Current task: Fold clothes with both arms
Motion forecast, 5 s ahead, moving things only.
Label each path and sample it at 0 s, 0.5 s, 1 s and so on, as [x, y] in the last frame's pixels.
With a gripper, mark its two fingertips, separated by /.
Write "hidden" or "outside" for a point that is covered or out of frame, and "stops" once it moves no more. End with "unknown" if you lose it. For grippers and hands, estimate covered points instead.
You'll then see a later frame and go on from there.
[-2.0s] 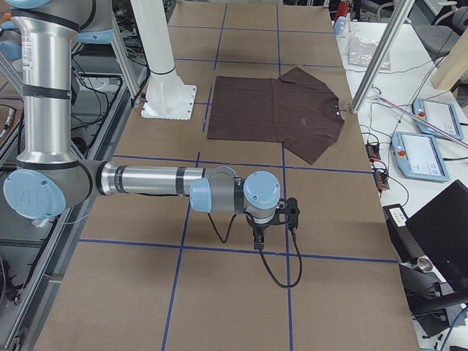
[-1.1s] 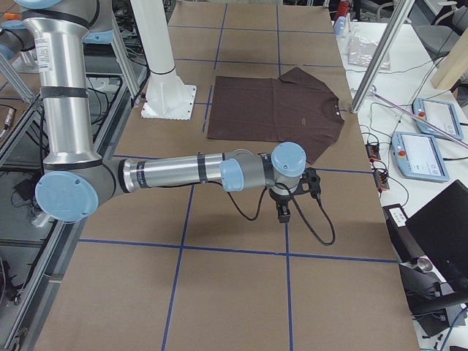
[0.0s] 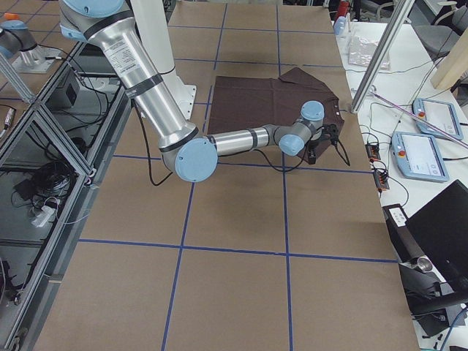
robot's left gripper: outside/[296, 3] outside/[298, 3] outside/[298, 3] outside/[298, 3] outside/[298, 3] outside/[298, 3] outside/[298, 3] outside/[298, 3] outside/[299, 3] [307, 13]/[303, 19] [301, 41]/[301, 47]
robot's right gripper: [309, 146]/[311, 163] [309, 148]/[311, 164] [309, 155]/[310, 168] [309, 156]/[310, 168] [310, 156]/[311, 163] [312, 156]/[312, 156] [317, 136]/[317, 136] [312, 117]/[312, 117] [307, 114]/[309, 119] [308, 103]/[310, 117] [301, 106]/[303, 121]

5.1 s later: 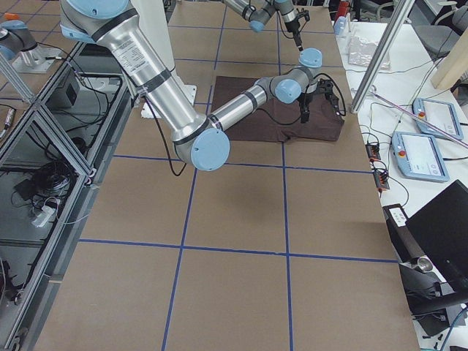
robot's left gripper: [300, 43]/[301, 50] [295, 57]/[297, 64] [296, 62]/[297, 70] [296, 63]/[298, 70] [297, 65]/[298, 70] [297, 67]/[298, 69] [299, 68]/[299, 68] [306, 68]/[306, 68] [303, 84]/[303, 85] [301, 87]/[302, 88] [299, 82]/[301, 89]
robot's right gripper: [301, 106]/[303, 122] [301, 108]/[303, 124] [300, 109]/[303, 125] [300, 109]/[302, 125] [300, 109]/[303, 125] [300, 109]/[303, 125] [300, 109]/[303, 125] [300, 109]/[303, 125] [300, 111]/[302, 127] [299, 111]/[301, 127] [293, 115]/[296, 131]

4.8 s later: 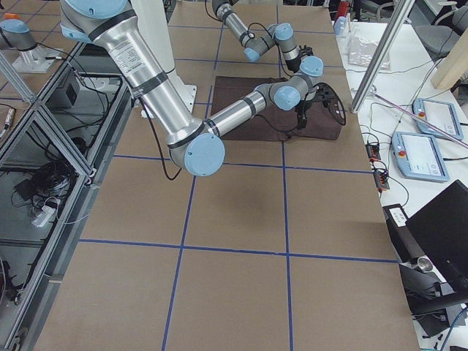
robot's left gripper: [301, 85]/[302, 89] [293, 76]/[294, 84] [282, 57]/[279, 64] [276, 51]/[273, 58] [270, 48]/[266, 55] [269, 48]/[266, 55] [269, 47]/[266, 54] [269, 47]/[265, 53] [269, 47]/[265, 54] [264, 50]/[262, 56] [241, 64]/[243, 70]
robot's right gripper: [297, 112]/[299, 128] [289, 118]/[293, 134] [262, 121]/[265, 138] [238, 123]/[237, 138] [220, 126]/[218, 141] [214, 128]/[212, 141] [213, 132]/[211, 144] [212, 136]/[211, 141] [212, 137]/[212, 138] [209, 131]/[209, 132] [208, 123]/[208, 124]

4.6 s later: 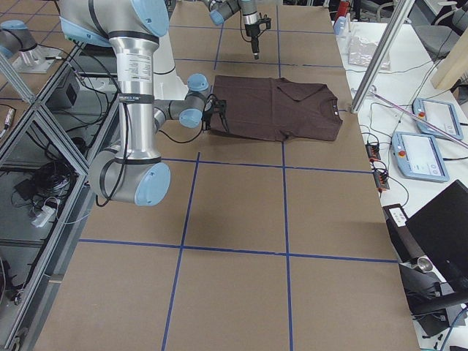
dark brown T-shirt: [274, 109] [274, 109] [275, 108] [275, 108] [275, 108] [275, 108] [275, 108] [274, 108] [270, 106] [260, 105] [253, 105]
robot's left gripper: [257, 54]/[256, 60] [235, 67]/[238, 74] [223, 70]/[226, 78] [220, 68]/[222, 76] [218, 70]/[220, 78] [218, 71]/[219, 79] [218, 73]/[219, 80] [218, 77]/[218, 77] [216, 72]/[216, 73] [202, 60]/[202, 61] [195, 56]/[195, 56]
robot's right gripper: [208, 128]/[208, 129] [208, 122]/[208, 122] [209, 120]/[209, 121] [209, 120]/[209, 120] [210, 119]/[210, 120] [210, 119]/[210, 119] [210, 119]/[210, 119] [211, 119]/[211, 119] [210, 117]/[210, 118] [196, 112]/[196, 113] [194, 107]/[194, 107]

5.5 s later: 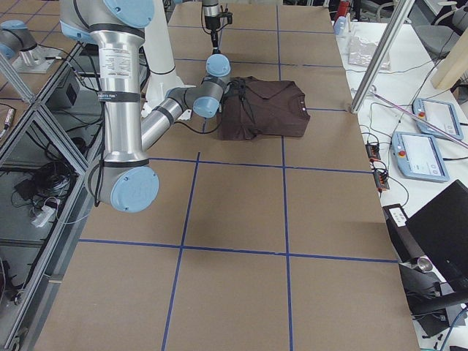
dark brown T-shirt: [260, 107] [264, 106] [268, 106] [272, 105] [273, 106] stops
robot's left gripper: [216, 54]/[216, 54] [242, 58]/[242, 58] [264, 59]/[264, 60] [279, 62]/[279, 62] [287, 65]/[287, 65] [290, 70]/[290, 71] [290, 71]/[291, 72] [290, 68]/[293, 73] [289, 62]/[292, 69] stops
robot's right gripper: [220, 108]/[220, 108] [251, 116]/[251, 116] [270, 118]/[270, 118] [287, 121]/[286, 121] [296, 120]/[296, 121] [299, 122]/[298, 122] [298, 122]/[298, 123] [293, 115]/[291, 129] [270, 114]/[268, 129] [254, 122]/[251, 137] [251, 127]/[248, 141]

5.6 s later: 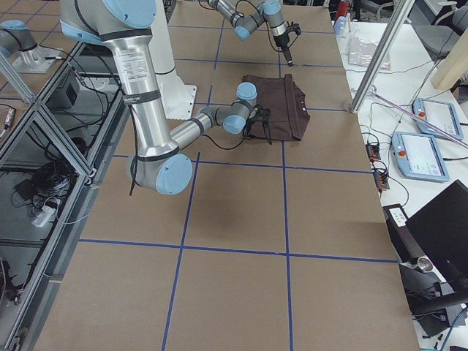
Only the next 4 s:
dark brown T-shirt: [275, 109] [255, 117] [235, 126] stops
robot's left gripper: [287, 60]/[290, 66] [287, 59]/[290, 65] [286, 60]/[289, 66] [270, 69]/[273, 74] [242, 78]/[246, 84] [228, 83]/[233, 91] [229, 87]/[234, 93] [232, 90]/[232, 91] [237, 88]/[237, 88]
robot's right gripper: [247, 134]/[247, 134] [218, 137]/[218, 137] [185, 139]/[185, 140] [196, 125]/[195, 138] [213, 116]/[212, 133] [216, 116]/[215, 133] stops

